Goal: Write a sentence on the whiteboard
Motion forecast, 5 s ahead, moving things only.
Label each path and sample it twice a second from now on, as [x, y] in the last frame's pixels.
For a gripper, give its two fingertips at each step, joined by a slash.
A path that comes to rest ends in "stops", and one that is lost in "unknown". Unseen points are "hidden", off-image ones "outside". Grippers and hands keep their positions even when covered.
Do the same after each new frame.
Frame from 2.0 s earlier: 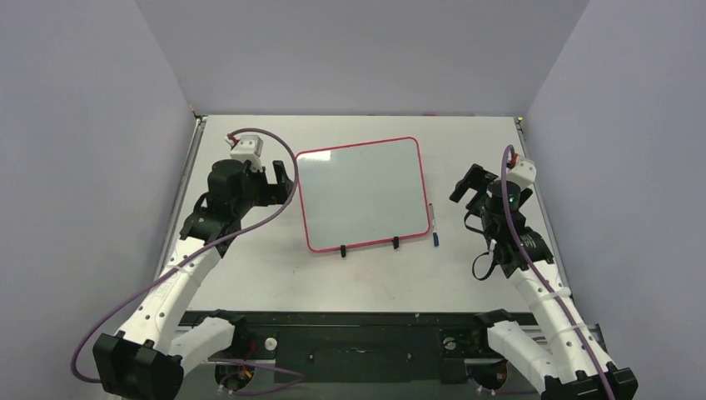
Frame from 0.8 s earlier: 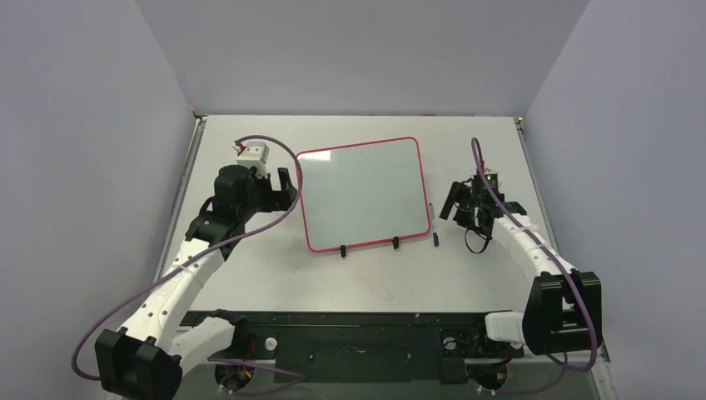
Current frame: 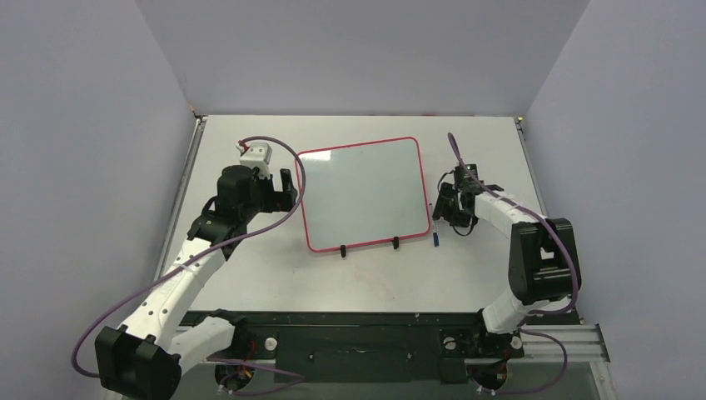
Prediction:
white marker pen: [432, 221] [436, 221] [441, 221] [454, 212] [452, 190] [447, 173] [446, 171] [446, 169] [436, 163] [407, 152] [403, 161]
blue marker cap: [436, 239] [437, 239] [438, 238] [447, 228] [437, 203] [428, 188] [426, 185] [426, 184] [417, 177] [387, 166] [382, 174]
robot's left gripper: [262, 188]/[296, 191] [261, 188]/[295, 191] [261, 188]/[295, 191] [279, 187]/[309, 193] [340, 195]/[364, 206] [390, 179]/[411, 194] [408, 174]/[426, 187] [425, 179]/[429, 183] [421, 180]/[424, 182] [389, 166]/[391, 168] [382, 174]/[383, 175]
robot's right gripper: [436, 218]/[450, 223] [431, 218]/[443, 221] [440, 218]/[444, 219] [455, 210]/[458, 211] [458, 178]/[461, 181] [448, 166]/[450, 169] [447, 164]/[449, 168] [447, 165]/[449, 168] [444, 148]/[463, 172] [427, 151]/[451, 168] [416, 139]/[442, 150]

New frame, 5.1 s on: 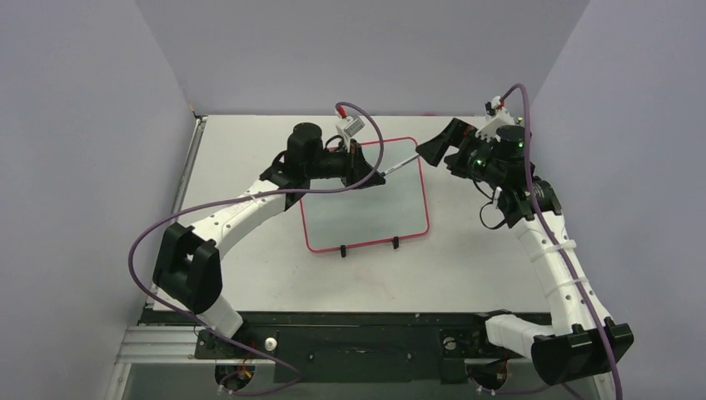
white marker pen: [403, 164] [410, 178] [408, 193] [406, 198] [403, 200] [401, 201] [406, 199] [412, 197] [419, 198] [423, 199] [427, 200]
blue marker cap: [381, 176] [387, 185] [384, 198] [380, 203] [376, 202] [374, 204] [343, 195] [312, 186] [277, 206] [257, 236] [260, 251]
robot's left gripper: [384, 178]/[385, 179] [393, 189]/[393, 191] [388, 200]/[388, 203] [382, 206]/[381, 208] [380, 206]/[380, 208] [378, 207]/[377, 209] [357, 190]/[357, 192] [317, 177]/[319, 178] [271, 208]/[274, 207] [255, 233]/[258, 231] [253, 244]/[259, 239]
robot's right gripper: [418, 148]/[445, 157] [403, 181]/[419, 183] [395, 190]/[401, 190] [393, 196]/[397, 195] [387, 200]/[390, 199] [386, 201]/[387, 200] [402, 190]/[403, 190] [407, 194]/[409, 194] [413, 198]/[415, 198] [416, 198]/[419, 198] [419, 199]/[422, 199]

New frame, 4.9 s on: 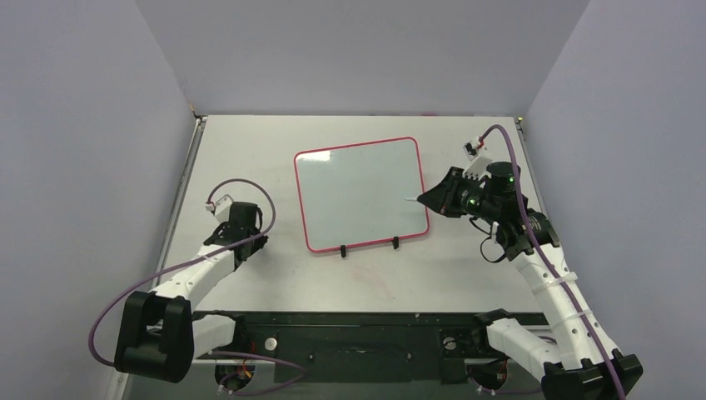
red-framed whiteboard: [362, 194] [362, 194] [362, 194] [362, 194] [363, 195] [367, 199] [372, 204] stops
white marker pen: [427, 200] [428, 203] [432, 205] [430, 207] [434, 207] [436, 208] [432, 210] [397, 193] [360, 196] [354, 195] [350, 194]
robot's left gripper: [254, 242]/[259, 239] [248, 245]/[261, 234] [245, 193]/[262, 184] [272, 145]/[288, 143] [306, 143]/[320, 144] [317, 158]/[331, 160] [325, 174]/[338, 177] [334, 177]/[339, 178] [334, 179]/[340, 181] [329, 175]/[336, 175] [338, 175]/[340, 175]
robot's right gripper: [419, 198]/[422, 199] [421, 202]/[424, 202] [424, 203]/[427, 203] [421, 205]/[425, 205] [426, 206]/[430, 206] [427, 206]/[431, 206] [422, 207]/[426, 207] [387, 190]/[391, 190] [346, 195]/[350, 194] [343, 193]/[347, 192] [340, 192]/[344, 191]

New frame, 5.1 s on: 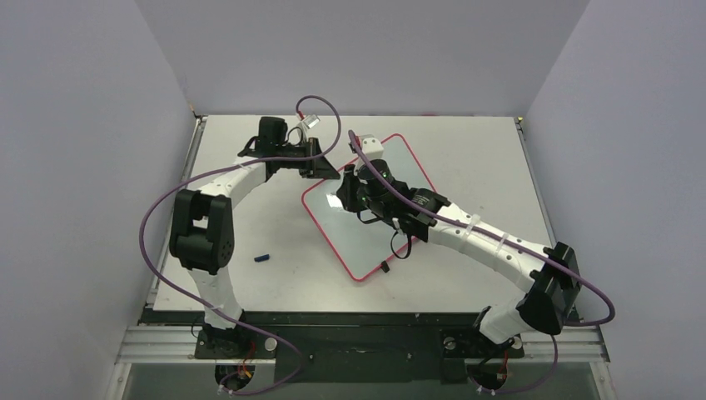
white marker pen: [349, 193] [346, 194] [343, 194] [341, 194] [343, 193] [343, 194] [342, 196] [345, 201] [347, 209] [341, 212] [342, 200]
robot's right gripper: [338, 194]/[342, 193] [329, 199]/[333, 198] [328, 196]/[332, 195] [335, 192]/[339, 191] [339, 189]/[343, 189] [336, 192]/[340, 191] [335, 195]/[339, 194] [335, 196]/[339, 195] [341, 208]/[345, 207] [337, 215]/[341, 214] [326, 198]/[331, 197]

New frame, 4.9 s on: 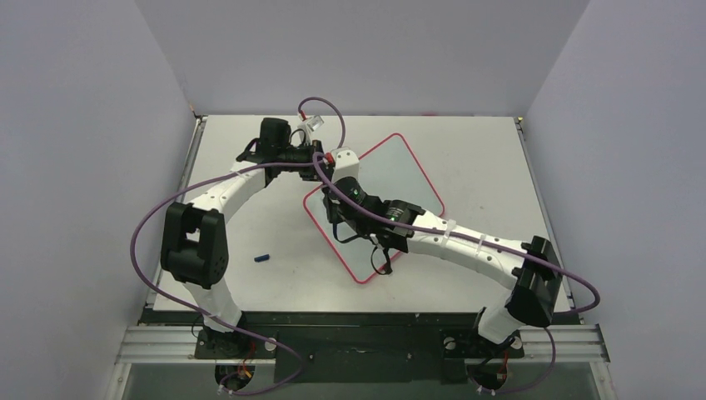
white marker pen: [333, 204] [367, 187] [361, 191] [354, 191] [350, 196] [354, 205] [364, 202] [358, 196] [350, 192] [350, 194] [351, 203]
robot's right gripper: [325, 201]/[329, 200] [358, 183]/[362, 182] [353, 190]/[357, 189] [345, 191]/[349, 190] [341, 197]/[345, 196] [347, 205]/[350, 204] [357, 201]/[361, 200] [348, 189]/[352, 189] [342, 192]/[346, 191] [341, 194]/[345, 193] [343, 204]/[347, 202]

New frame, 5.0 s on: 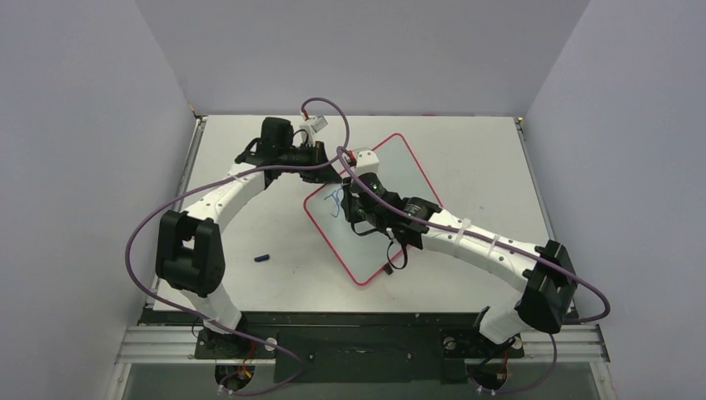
white marker pen: [351, 203] [354, 196] [357, 189] [360, 185] [363, 190] [367, 191] [366, 179] [368, 180] [373, 189] [377, 194] [375, 197]
robot's right gripper: [343, 204]/[347, 203] [362, 180]/[366, 179] [354, 184]/[358, 183] [350, 183]/[354, 183] [353, 188]/[357, 187] [359, 190]/[363, 190] [359, 176]/[363, 176] [356, 174]/[360, 173] [365, 187]/[369, 187] [369, 193]/[373, 193] [366, 198]/[370, 197]

